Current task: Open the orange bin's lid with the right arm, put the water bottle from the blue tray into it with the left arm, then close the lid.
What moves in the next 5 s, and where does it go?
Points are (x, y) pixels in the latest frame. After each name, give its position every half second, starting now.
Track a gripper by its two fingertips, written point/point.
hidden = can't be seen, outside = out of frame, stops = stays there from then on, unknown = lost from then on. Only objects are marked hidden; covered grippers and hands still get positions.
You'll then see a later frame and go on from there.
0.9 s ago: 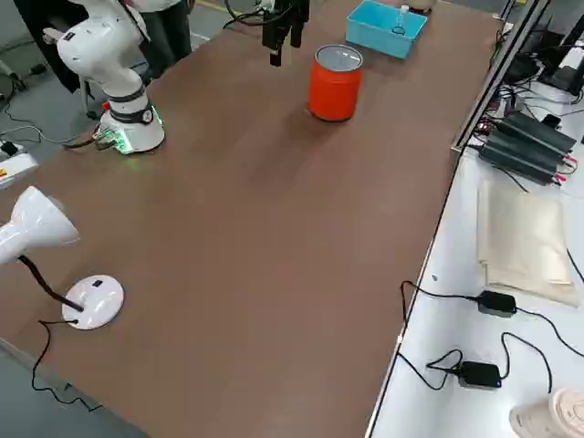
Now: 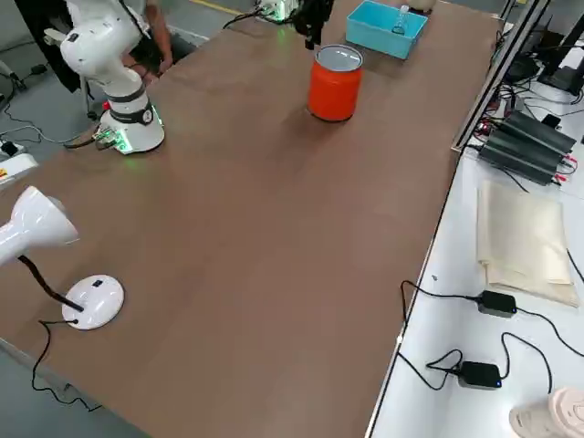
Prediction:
clear water bottle: (400, 25) (400, 25) (400, 25) (400, 25) (401, 21) (404, 11) (408, 1) (397, 3) (386, 5) (370, 19) (352, 41)
robot's left gripper: outside outside (408, 10)/(412, 3) (405, 17)/(409, 10) (406, 20)/(407, 17) (412, 1)/outside outside outside outside outside (363, 12)/(360, 10)
robot's right gripper: (310, 50)/(316, 45) (325, 30)/(328, 29) (332, 34)/(334, 34) (339, 39)/(341, 38) (341, 48)/(342, 48) (342, 55)/(343, 54) (343, 54)/(344, 53) (351, 43)/(351, 43) (347, 46)/(348, 46) stops

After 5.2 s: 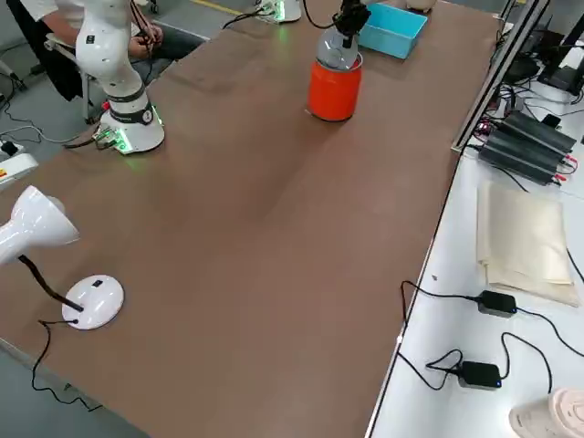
robot's left gripper: (360, 14)/(358, 12) (367, 14)/(362, 9) outside outside outside outside outside outside stops
robot's right gripper: (347, 48)/(347, 48) (347, 48)/(347, 48) (346, 48)/(347, 48) (339, 37)/(339, 37) (339, 41)/(340, 41) (342, 54)/(342, 54) (342, 57)/(343, 57) (343, 56)/(344, 56) (347, 51)/(347, 51) (342, 44)/(342, 44) (322, 50)/(323, 50)

